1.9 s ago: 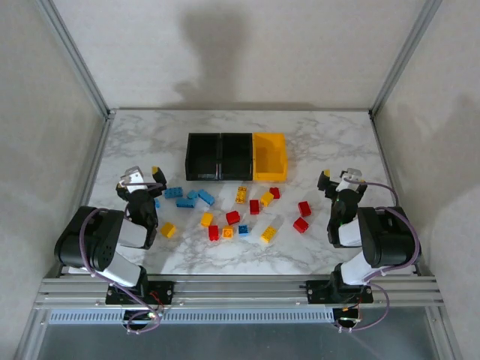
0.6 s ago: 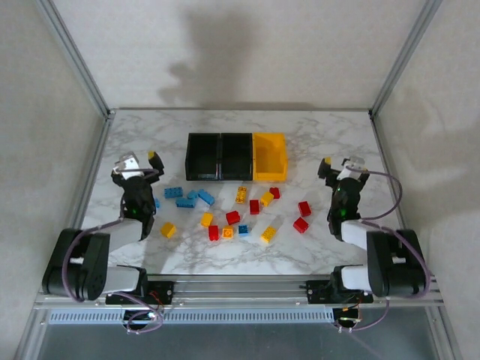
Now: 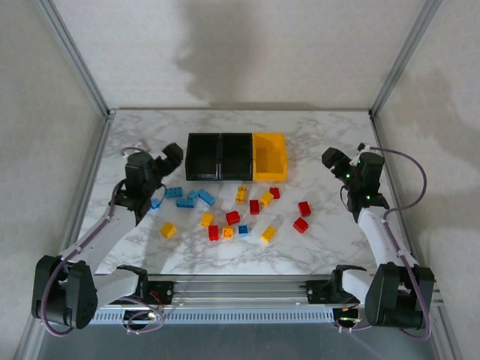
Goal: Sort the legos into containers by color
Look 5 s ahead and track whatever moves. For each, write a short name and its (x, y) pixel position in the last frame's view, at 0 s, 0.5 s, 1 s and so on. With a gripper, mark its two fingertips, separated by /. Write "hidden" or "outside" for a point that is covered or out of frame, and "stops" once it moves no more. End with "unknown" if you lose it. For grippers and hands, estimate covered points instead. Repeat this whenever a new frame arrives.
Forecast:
red lego brick: (304, 209) (304, 209) (304, 209) (304, 209) hidden hidden (267, 156) (268, 159) stops
robot's left gripper: (158, 161)/(176, 147) (217, 198)/(233, 195) (222, 203)/(239, 200) (225, 209)/(242, 206) (221, 205)/(238, 201) (208, 190)/(224, 183) (205, 193)/(220, 185) (204, 193)/(219, 185) (204, 193)/(219, 186) (197, 195)/(213, 187) (192, 199)/(207, 191)
robot's right gripper: (328, 152)/(342, 163) (309, 185)/(325, 193) (300, 202)/(315, 207) (297, 208)/(307, 211) (295, 187)/(302, 188) (274, 154)/(281, 156) (264, 156)/(271, 156) (265, 158)/(272, 158) (263, 158)/(274, 160) (262, 146)/(275, 148) (258, 181)/(270, 181)

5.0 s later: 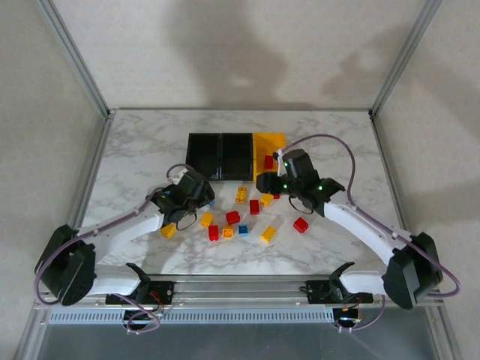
long blue lego brick: (206, 196) hidden hidden hidden hidden hidden hidden hidden (236, 161) stops
robot's left gripper: (192, 199)/(207, 191) (201, 200)/(215, 192) (207, 200)/(213, 197) (213, 186)/(218, 183) (232, 159)/(237, 158) (236, 162)/(242, 161) (235, 163)/(240, 162) (232, 163)/(243, 162) (225, 154)/(238, 152) (191, 186)/(204, 182) (191, 202)/(204, 199)
robot's right gripper: (259, 181)/(270, 180) (262, 195)/(272, 194) (262, 195)/(272, 194) (262, 197)/(272, 198) (261, 196)/(270, 198) (262, 198)/(271, 199) (263, 198)/(272, 199) (264, 197)/(274, 199) (265, 196)/(275, 197) (256, 194)/(269, 193) (245, 207)/(258, 203)

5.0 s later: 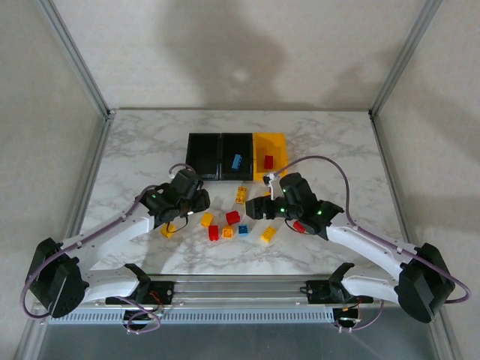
yellow lego brick: (206, 219) (206, 219) (206, 219) (206, 219) hidden hidden hidden (204, 161) (203, 164) hidden (203, 164)
robot's left gripper: (191, 202)/(204, 199) (193, 209)/(207, 207) (194, 216)/(210, 215) (202, 217)/(214, 217) (203, 199)/(210, 198) (198, 163)/(205, 162) (201, 154)/(207, 153) (200, 158)/(208, 156) (196, 153)/(209, 151) (194, 162)/(209, 159) (203, 196)/(217, 193)
robot's right gripper: (245, 206)/(258, 203) (244, 202)/(257, 198) (250, 209)/(265, 207) (251, 214)/(266, 212) (247, 212)/(260, 211) (236, 198)/(249, 198) (234, 193)/(247, 194) (235, 192)/(248, 193) (240, 189)/(255, 190) (254, 183)/(270, 185) (265, 189)/(283, 193)

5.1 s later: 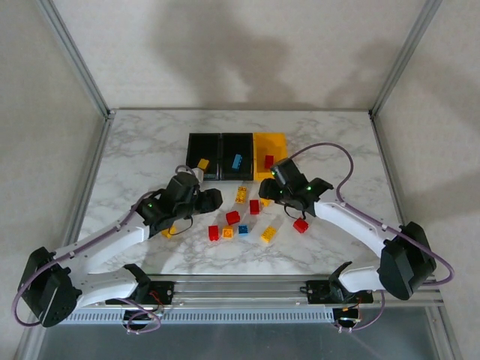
red lego brick: (254, 207) (254, 207) (254, 207) hidden hidden hidden (267, 151) (265, 152) stops
robot's left gripper: (204, 199)/(219, 196) (206, 202)/(221, 199) (205, 207)/(219, 204) (204, 209)/(219, 205) (205, 208)/(219, 204) (214, 190)/(228, 186) (219, 186)/(233, 181) (219, 186)/(233, 181) (219, 187)/(233, 182) (212, 193)/(226, 187) (204, 202)/(219, 197)
robot's right gripper: (265, 190)/(282, 195) (261, 193)/(276, 197) (252, 208)/(265, 210) (247, 208)/(259, 210) (249, 207)/(256, 208) (261, 173)/(268, 174) (268, 154)/(274, 155) (263, 152)/(270, 153) (261, 152)/(272, 154) (267, 143)/(278, 145) (262, 187)/(275, 187)

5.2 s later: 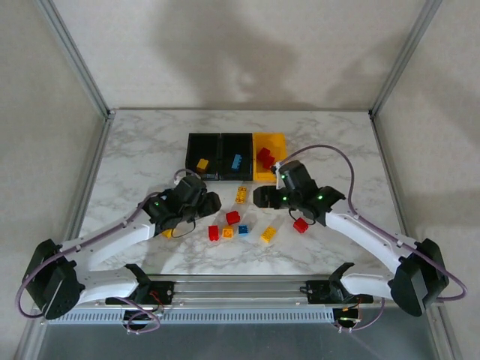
red lego brick: (233, 218) (233, 218) (233, 218) hidden hidden hidden hidden hidden hidden (265, 166) (265, 166)
robot's left gripper: (202, 206)/(216, 201) (184, 219)/(197, 211) (185, 221)/(198, 214) (186, 222)/(198, 214) (191, 217)/(203, 209) (203, 202)/(215, 195) (208, 197)/(220, 190) (209, 197)/(221, 190) (209, 197)/(221, 190) (198, 199)/(212, 191) (182, 198)/(201, 188)
robot's right gripper: (255, 196)/(270, 196) (228, 213)/(245, 209) (222, 216)/(237, 212) (227, 218)/(237, 215) (236, 194)/(246, 192) (266, 157)/(276, 158) (264, 155)/(273, 156) (262, 157)/(272, 159) (259, 156)/(272, 157) (262, 148)/(276, 150) (255, 189)/(269, 188)

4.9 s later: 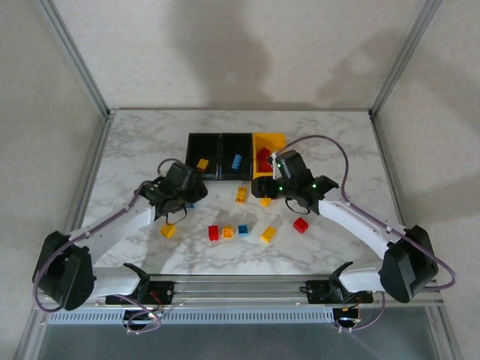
robot's left gripper: (182, 200)/(200, 189) (175, 194)/(199, 192) (173, 197)/(197, 197) (176, 204)/(194, 204) (176, 200)/(192, 199) (202, 178)/(219, 179) (228, 159)/(244, 160) (234, 162)/(249, 162) (232, 161)/(247, 162) (231, 161)/(249, 162) (230, 156)/(249, 156)
robot's right gripper: (254, 187)/(268, 186) (255, 188)/(270, 187) (257, 194)/(271, 193) (257, 194)/(271, 194) (256, 194)/(270, 194) (255, 196)/(269, 195) (261, 195)/(275, 195) (265, 198)/(279, 198) stops

